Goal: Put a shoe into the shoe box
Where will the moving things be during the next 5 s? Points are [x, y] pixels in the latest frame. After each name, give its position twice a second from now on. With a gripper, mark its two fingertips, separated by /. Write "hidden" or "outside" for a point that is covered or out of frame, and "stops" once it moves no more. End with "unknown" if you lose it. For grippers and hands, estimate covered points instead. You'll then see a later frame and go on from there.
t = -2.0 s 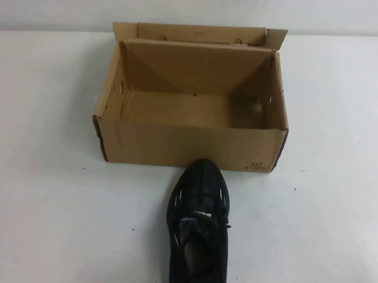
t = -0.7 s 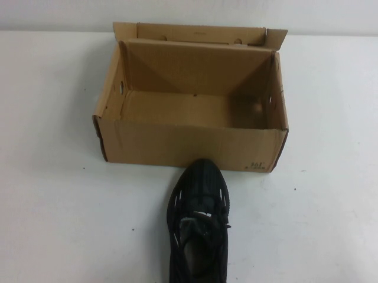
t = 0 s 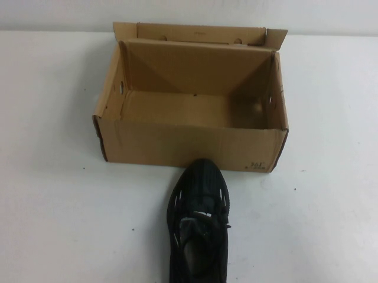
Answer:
robot's right gripper: outside outside outside outside outside outside outside [367, 154]/[367, 154] [295, 182]/[295, 182] [239, 198]/[239, 198] [225, 204]/[228, 199]

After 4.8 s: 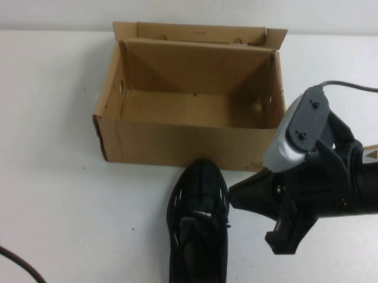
black sneaker: [198, 227] [198, 227] [197, 227] [177, 222] [156, 213] [140, 187] [130, 141] [131, 140] [130, 140] [129, 142] [127, 149]
robot's left gripper: outside outside outside outside [23, 222]/[62, 259] [34, 211]/[71, 262] [15, 184]/[58, 227] [15, 148]/[59, 185] [40, 140]/[80, 177] [77, 136]/[110, 169] [108, 156]/[112, 160]
robot's right gripper: [232, 198]/[232, 198] [194, 251]/[199, 226] [195, 228]/[203, 197] [194, 216]/[194, 213] [158, 170]/[158, 168] [148, 145]/[149, 144] [156, 98]/[157, 97] [154, 103]/[155, 102] [151, 102]/[152, 102] [149, 103]/[151, 102] [141, 114]/[143, 113]

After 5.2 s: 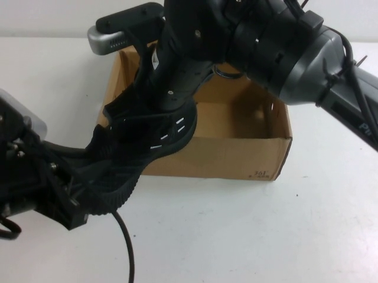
black sneaker: [126, 152] [135, 156] [143, 165] [137, 163] [122, 154] [111, 149] [107, 152] [104, 156] [115, 163] [160, 139] [197, 69]
robot's left gripper: [110, 159]/[113, 162] [103, 154]/[107, 158] [118, 173]/[120, 178] [110, 163]/[111, 168] [82, 138]/[83, 142] [90, 152]/[91, 156] [89, 150]/[91, 154] [76, 145]/[77, 149] [63, 108]/[92, 143] [29, 59]/[38, 62] [36, 85]/[36, 85]
robot's right gripper: [142, 115]/[144, 114] [110, 72]/[147, 43] [145, 83]/[151, 29] [219, 97]/[221, 62] [179, 136]/[184, 108] [174, 153]/[187, 110] [158, 158]/[171, 117] [150, 147]/[153, 139] [148, 147]/[148, 144] [191, 125]/[192, 124] [219, 54]/[220, 53]

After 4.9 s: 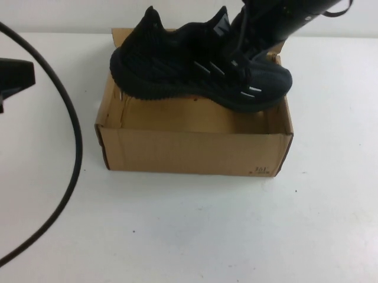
black sneaker: [198, 68] [194, 75] [193, 92] [193, 103] stops
robot's left gripper: [32, 75]/[32, 75] [46, 111]/[47, 111] [52, 117]/[52, 117] [57, 129]/[57, 129] [51, 133]/[51, 133] outside outside outside outside outside outside
robot's right gripper: [222, 57]/[223, 55] [208, 67]/[209, 66] [202, 77]/[203, 76] [194, 71]/[206, 60] [207, 21]/[208, 20] outside outside outside outside [361, 239]/[361, 239] outside

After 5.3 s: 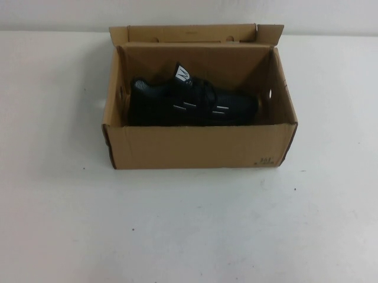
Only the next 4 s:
robot's right gripper: outside outside outside [361, 270]/[361, 270] outside outside outside stops

